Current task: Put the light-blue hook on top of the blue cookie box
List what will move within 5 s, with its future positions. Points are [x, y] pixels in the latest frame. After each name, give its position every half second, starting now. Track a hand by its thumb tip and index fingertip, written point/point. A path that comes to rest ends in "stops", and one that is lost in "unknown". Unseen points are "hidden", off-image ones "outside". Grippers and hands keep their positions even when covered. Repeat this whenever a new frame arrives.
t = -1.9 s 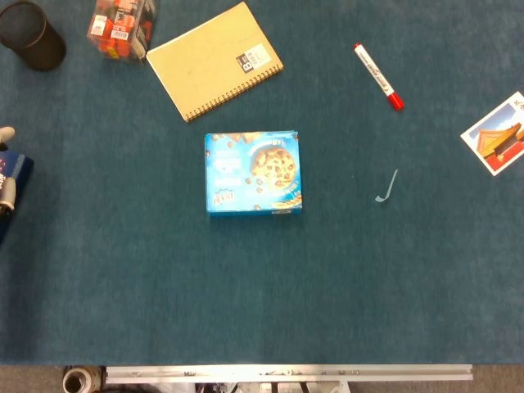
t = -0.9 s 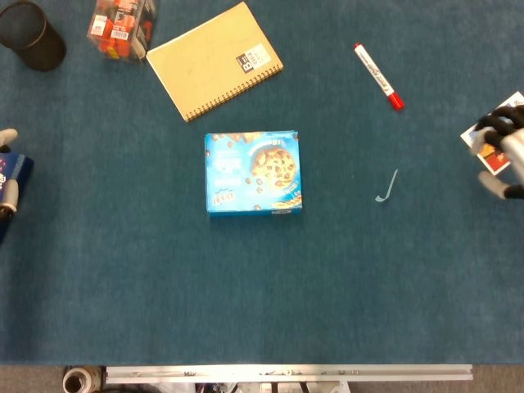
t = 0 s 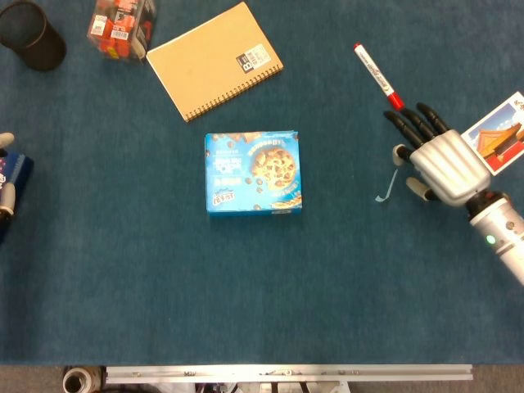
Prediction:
light-blue hook: [389, 188] [389, 188] [389, 188] [389, 188] [389, 188] [388, 184] [382, 167] [350, 147] [301, 154] [275, 154] [250, 156]
left robot hand: [9, 185]/[11, 136] [7, 186]/[8, 138] [3, 187]/[4, 139] [3, 188]/[4, 140] [2, 189]/[3, 141] [2, 189]/[2, 141] [4, 188]/[5, 140] [10, 192]/[13, 144] [10, 195]/[13, 147] [7, 195]/[10, 147] [4, 195]/[6, 147]
right robot hand: [409, 181]/[398, 162] [395, 186]/[384, 171] [393, 185]/[383, 173] [396, 186]/[386, 175] [396, 182]/[391, 176] [397, 180]/[393, 176] [391, 162]/[386, 158] [360, 142]/[352, 136] [309, 147]/[302, 142] [283, 148]/[276, 142] [257, 149]/[250, 144]

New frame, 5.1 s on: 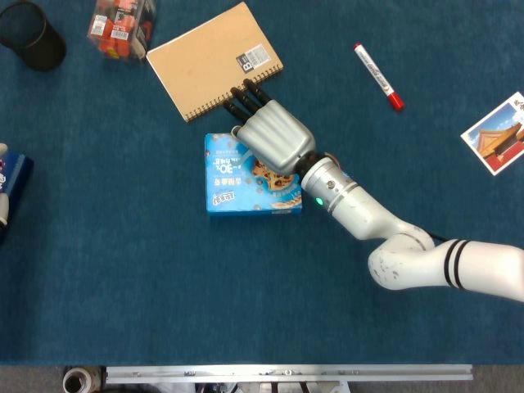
light-blue hook: [245, 156] [247, 160] [251, 164] [255, 166] [261, 171] stops
left robot hand: [3, 195]/[5, 147] [2, 194]/[4, 146] [4, 194]/[6, 147] [5, 195]/[8, 146] [7, 194]/[9, 146] [6, 193]/[9, 145] [9, 191]/[14, 143] [43, 183]/[61, 139] [105, 179]/[137, 142] [162, 179]/[201, 152] [196, 185]/[236, 162]
right robot hand: [252, 150]/[245, 145] [254, 153]/[246, 147] [259, 158]/[247, 149] [266, 165]/[246, 149] [274, 174]/[247, 150] [280, 178]/[251, 151] [296, 169]/[265, 136] [345, 132]/[324, 98] [388, 119]/[373, 91] [400, 128]/[384, 108] [410, 135]/[395, 116]

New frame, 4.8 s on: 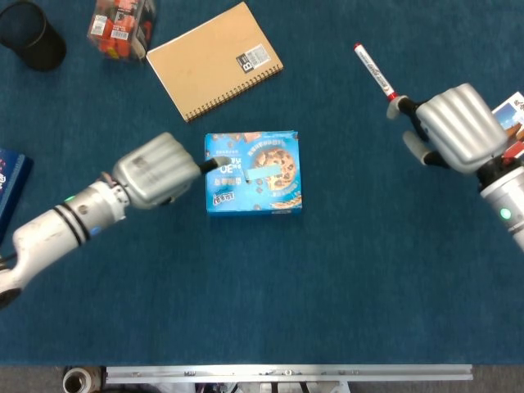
light-blue hook: [262, 172] [262, 172] [262, 172] [261, 173] [257, 174] [247, 174] [246, 174] [244, 174] [241, 174] stops
left robot hand: [188, 183]/[228, 160] [207, 187]/[248, 164] [217, 190]/[259, 167] [211, 194]/[252, 170] [204, 197]/[245, 173] [202, 199]/[243, 175] [201, 199]/[240, 173] [200, 202]/[239, 177] [199, 199]/[237, 173] stops
right robot hand: [406, 135]/[391, 116] [415, 135]/[401, 116] [423, 134]/[409, 115] [426, 132]/[412, 114] [428, 130]/[413, 112] [430, 129]/[415, 111] [430, 129]/[416, 111] stops

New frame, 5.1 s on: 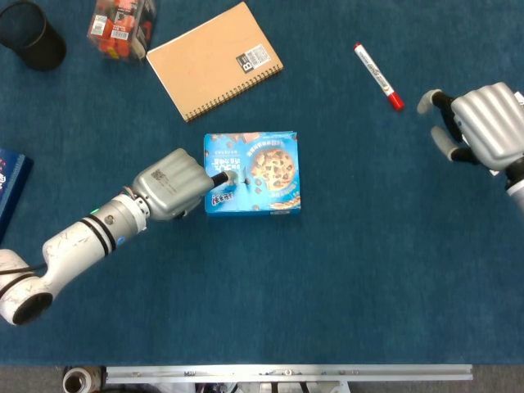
light-blue hook: [238, 175] [238, 175] [241, 175] [252, 174] [249, 174] stops
left robot hand: [197, 201]/[235, 175] [198, 204]/[236, 179] [202, 201]/[242, 175] [204, 202]/[244, 176] [202, 203]/[241, 177] [194, 203]/[232, 178] [199, 205]/[237, 179] [197, 203]/[235, 178] [196, 203]/[233, 178] [188, 203]/[225, 176] [158, 177]/[184, 139]
right robot hand: [434, 129]/[420, 111] [436, 129]/[423, 111] [439, 129]/[425, 110] [442, 128]/[429, 110] [443, 127]/[429, 109] [438, 129]/[424, 111] [440, 128]/[427, 110] [441, 128]/[427, 110] [442, 127]/[428, 109] [443, 126]/[429, 108] [474, 117]/[465, 93]

